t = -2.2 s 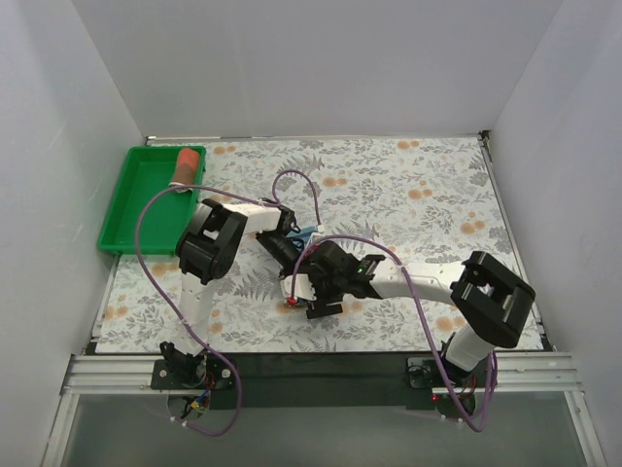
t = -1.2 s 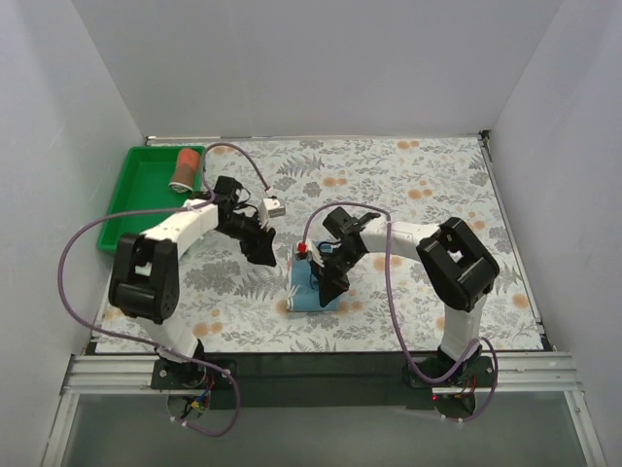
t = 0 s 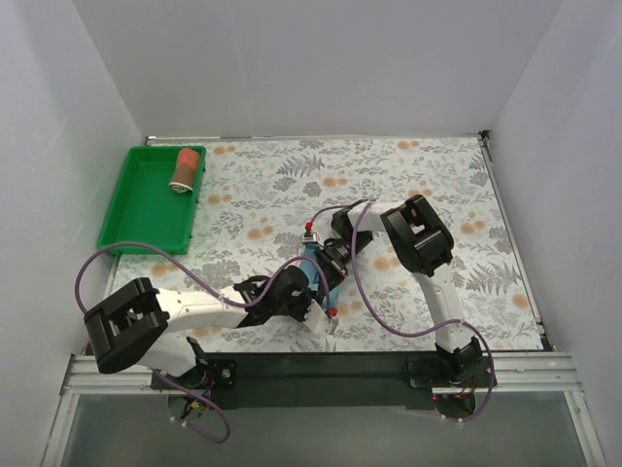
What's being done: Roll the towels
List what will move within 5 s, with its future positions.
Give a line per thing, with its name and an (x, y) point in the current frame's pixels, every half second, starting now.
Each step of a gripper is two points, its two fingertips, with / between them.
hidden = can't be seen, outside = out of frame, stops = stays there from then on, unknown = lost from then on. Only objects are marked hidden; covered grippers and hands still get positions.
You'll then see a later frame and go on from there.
blue patterned towel: (315, 278) (320, 279) (323, 284) (327, 291) (326, 295) (318, 291) (310, 292) (307, 296) (306, 296) (307, 296) (311, 299)
robot's left gripper: (309, 291)/(307, 298) (315, 301)/(313, 306) (320, 303)/(319, 308) (322, 307)/(322, 309) (320, 313)/(320, 313) (312, 310)/(314, 311) (264, 245)/(273, 252) (268, 256)/(271, 291) (295, 287)/(288, 317) (306, 299)/(303, 310) (309, 307)/(307, 312)
robot's right gripper: (319, 298)/(319, 298) (342, 232)/(348, 228) (378, 234)/(385, 217) (358, 285)/(358, 260) (334, 315)/(330, 288) (327, 310)/(326, 307) (318, 313)/(317, 309) (313, 311)/(313, 309) (311, 309)/(311, 309) (312, 309)/(313, 309) (326, 271)/(333, 264)

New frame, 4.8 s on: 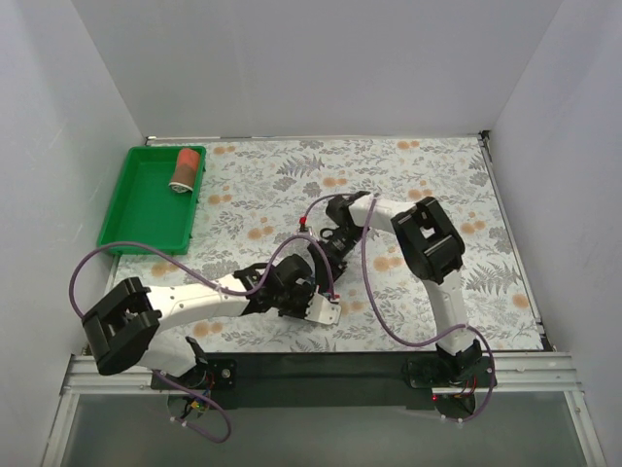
blue patterned towel: (308, 297) (315, 303) (314, 298) (312, 296) (311, 294) (310, 292) (309, 291) (312, 296) (311, 295) (311, 295) (289, 274)
robot's left gripper: (307, 305)/(306, 310) (311, 306)/(310, 310) (312, 298)/(311, 300) (311, 295)/(311, 297) (309, 292)/(309, 294) (253, 214)/(262, 227) (279, 255)/(277, 292) (305, 288)/(293, 321) (311, 287)/(304, 311) (309, 297)/(306, 308) (283, 271)/(284, 281)
robot's right gripper: (317, 293)/(322, 290) (357, 244)/(366, 224) (347, 296)/(349, 264) (323, 314)/(319, 280) (318, 301)/(317, 292) (315, 301)/(315, 293) (313, 299)/(314, 295) (314, 303)/(314, 301) (314, 305)/(314, 305) (316, 306)/(317, 306) (351, 232)/(357, 226)

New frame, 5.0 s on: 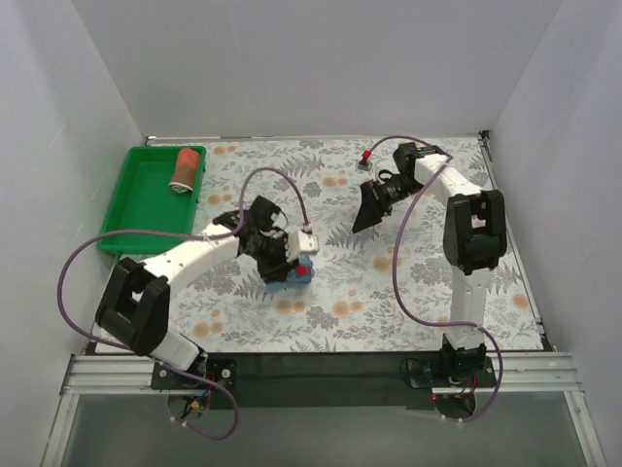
blue patterned towel: (289, 274) (178, 163) (163, 175) (165, 173) stops
robot's left gripper: (283, 271)/(284, 280) (182, 165)/(189, 168) (158, 176)/(167, 178) (157, 170)/(166, 172) (166, 174)/(174, 174) (164, 174)/(172, 173) (167, 172)/(175, 172) (163, 173)/(181, 174) (155, 160)/(184, 166) (192, 121)/(223, 143) (237, 205)/(261, 229)
robot's right gripper: (351, 232)/(357, 226) (356, 235)/(363, 229) (357, 241)/(364, 236) (357, 244)/(364, 240) (357, 246)/(364, 242) (356, 246)/(363, 243) (356, 246)/(362, 243) (356, 246)/(362, 243) (356, 246)/(361, 243) (363, 226)/(374, 217) (387, 250)/(411, 238)

